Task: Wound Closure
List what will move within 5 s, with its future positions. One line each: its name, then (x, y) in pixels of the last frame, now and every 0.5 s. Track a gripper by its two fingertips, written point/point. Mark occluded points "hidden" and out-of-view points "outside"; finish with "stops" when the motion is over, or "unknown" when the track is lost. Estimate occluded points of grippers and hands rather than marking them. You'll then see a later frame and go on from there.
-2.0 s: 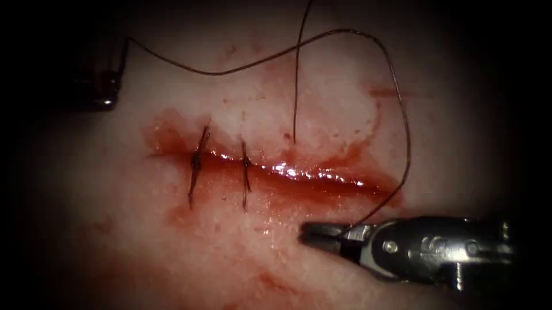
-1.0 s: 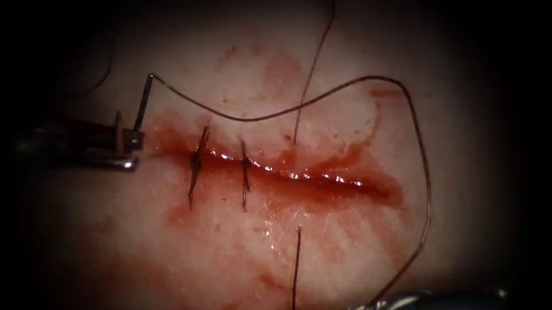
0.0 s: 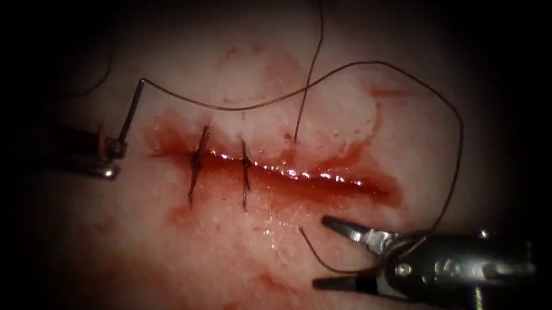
curved suture needle: (127, 121) (138, 129) (140, 133) (141, 145) (141, 148) (145, 152) (148, 155) (148, 158) (152, 162) (154, 167) (164, 176)
black suture thread: (326, 133) (327, 136) (327, 141) (336, 161) (354, 172) (358, 172) (362, 172) (362, 183) (362, 189) stops
left gripper: (125, 150)/(116, 173) (138, 161)/(131, 184) (140, 165)/(132, 188) (142, 177)/(134, 201) (141, 182)/(133, 207) (146, 188)/(137, 213) (149, 190)/(141, 215) (151, 194)/(142, 219) (155, 199)/(146, 223) (158, 204)/(149, 229) (168, 217)/(160, 242)
right gripper: (323, 220)/(313, 283) (301, 211)/(291, 261) (301, 252)/(299, 261) (298, 309)/(296, 309) outside (314, 214)/(306, 276) (290, 245)/(289, 256) (273, 302)/(273, 309) outside (313, 264)/(312, 285) (288, 240)/(285, 293)

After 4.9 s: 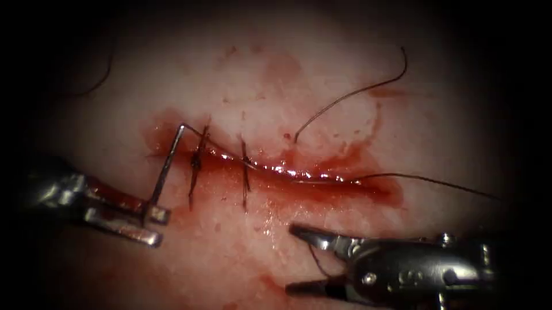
curved suture needle: (164, 175) (163, 180) (300, 167) (328, 148) (321, 127) (343, 88) (356, 102) (340, 123) (317, 143) (300, 156) (348, 168)
black suture thread: (367, 191) (363, 191) (379, 138) (370, 111) (367, 108) (346, 97) (323, 108) (310, 112) (298, 112) (289, 109) (289, 110)
left gripper: (168, 216)/(160, 241) (168, 221)/(160, 246) (330, 204)/(323, 227) (358, 174)/(352, 195) (346, 149)/(339, 166) (383, 111)/(378, 126) (404, 60)/(384, 126) (358, 66)/(335, 147) (298, 87)/(274, 171) (246, 114)/(222, 200) (224, 143)/(201, 228)
right gripper: (291, 228)/(286, 289) (278, 288)/(278, 307) (331, 256)/(321, 309) (370, 256)/(356, 309) (363, 258)/(350, 309) (352, 258)/(340, 309) (347, 257)/(336, 309) (340, 225)/(325, 280) (331, 184)/(312, 241) (324, 148)/(300, 205) (376, 178)/(362, 213)

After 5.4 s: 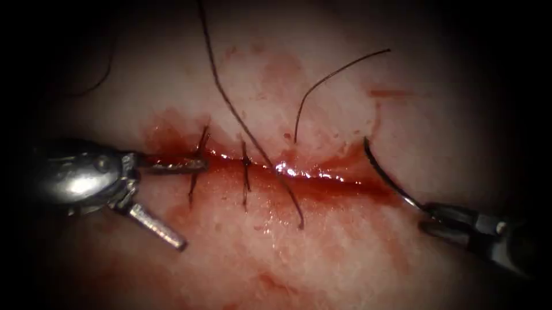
curved suture needle: (391, 179) (388, 151) (386, 130) (348, 145) (344, 145) (333, 146) (323, 148) (314, 149) (315, 150) (321, 151) (328, 152)
black suture thread: (289, 112) (284, 110) (280, 108) (285, 110) (285, 112) (283, 115) (282, 118) (280, 121) (280, 124) (279, 127) (278, 130)
left gripper: (206, 164)/(184, 247) (216, 123)/(199, 218) (223, 87)/(210, 192) (241, 123)/(229, 222) (256, 146)/(243, 225) (261, 145)/(252, 202) (265, 144)/(262, 180) (271, 146)/(271, 164) (278, 159)/(278, 177) (245, 120)/(244, 163) (202, 70)/(199, 142)
right gripper: (424, 208)/(419, 225) (421, 151)/(404, 187) (421, 107)/(394, 160) (379, 128)/(352, 189) (375, 170)/(348, 236) (361, 173)/(333, 244) (347, 176)/(317, 251) (329, 181)/(301, 250) (291, 192)/(282, 214) (296, 202)/(291, 214) (311, 211)/(308, 223)

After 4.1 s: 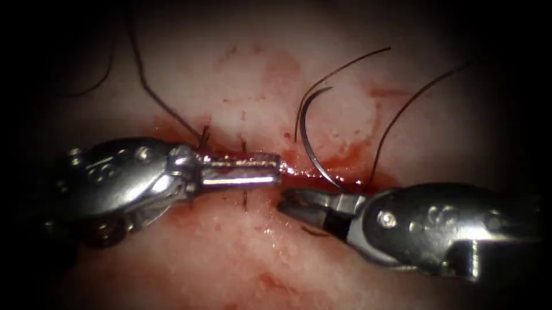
curved suture needle: (315, 150) (322, 151) (330, 153) (337, 154) (337, 153) (338, 152) (339, 152) (339, 152) (355, 142) stops
black suture thread: (280, 125) (279, 128) (277, 131) (276, 133) (276, 127) (283, 128) (288, 136) (306, 133) (319, 146) (315, 133) (327, 130)
left gripper: (279, 161)/(279, 179) (236, 110)/(235, 158) (193, 59)/(190, 138) (150, 9)/(145, 117) (147, 49)/(144, 87) (175, 71)/(175, 89) (190, 82)/(190, 99) (208, 120)/(207, 137) (231, 170)/(230, 185) (232, 139)/(229, 156) (255, 90)/(253, 105)
right gripper: (283, 194)/(278, 207) (299, 204)/(294, 216) (315, 213)/(311, 225) (330, 223)/(328, 234) (333, 221)/(331, 232) (337, 207)/(322, 261) (341, 217)/(322, 293) (416, 170)/(395, 255) (363, 128)/(362, 139) (288, 116)/(287, 127) (270, 157)/(269, 167)

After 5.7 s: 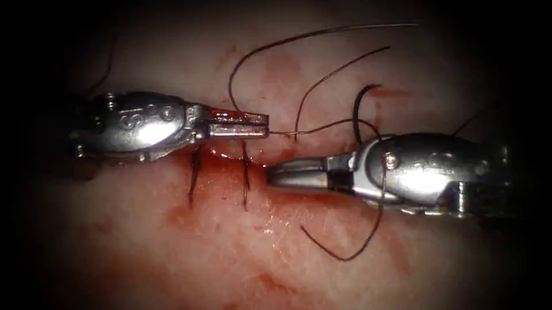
curved suture needle: (361, 140) (359, 140) (362, 140) (359, 140) (361, 140) (363, 140) (365, 140) (366, 140) (365, 140) (362, 140) (374, 139)
black suture thread: (328, 125) (332, 146) (340, 164) (337, 158) (330, 135) (321, 123) (321, 122) (323, 124) (327, 127) (331, 129) (336, 138)
left gripper: (268, 120)/(267, 133) (263, 169)/(262, 182) (289, 205)/(287, 219) (303, 202)/(300, 218) (308, 148)/(305, 164) (300, 106)/(297, 121) (295, 102)/(293, 116) (291, 107)/(289, 119) (280, 122)/(278, 134) (267, 140)/(266, 151) (277, 165)/(274, 177)
right gripper: (268, 170)/(267, 180) (282, 132)/(280, 142) (265, 126)/(262, 137) (238, 147)/(236, 157) (214, 176)/(210, 193) (212, 160)/(202, 218) (215, 158)/(205, 226) (219, 161)/(212, 230) (245, 144)/(238, 201) (277, 122)/(269, 163) (312, 115)/(301, 140)

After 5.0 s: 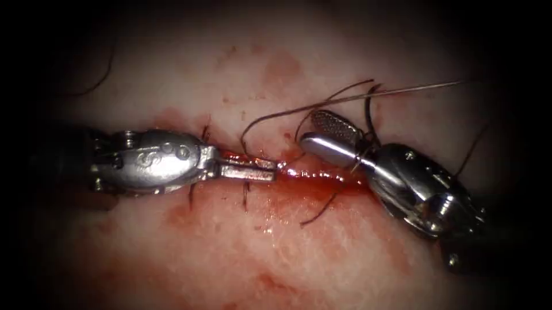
curved suture needle: (374, 139) (379, 137) (390, 133) (398, 131) (400, 130) (401, 130) (416, 116) (450, 83) (455, 73) (453, 70) (454, 67)
black suture thread: (336, 138) (339, 138) (341, 138) (341, 138) (341, 140) (328, 130) (307, 121) (299, 121) (299, 123) (301, 127) (300, 129)
left gripper: (277, 165)/(274, 177) (286, 162)/(284, 174) (293, 161)/(291, 173) (295, 163)/(293, 175) (294, 166)/(291, 179) (279, 118)/(277, 130) (267, 51)/(267, 60) outside outside outside outside
right gripper: (312, 115)/(301, 140) (327, 107)/(310, 122) (325, 102)/(307, 116) (321, 101)/(306, 114) (319, 104)/(313, 112) (320, 116)/(315, 124) (317, 141)/(312, 149) (295, 191)/(288, 200) (287, 220)/(280, 229) (282, 243)/(275, 253) (282, 256)/(275, 265)

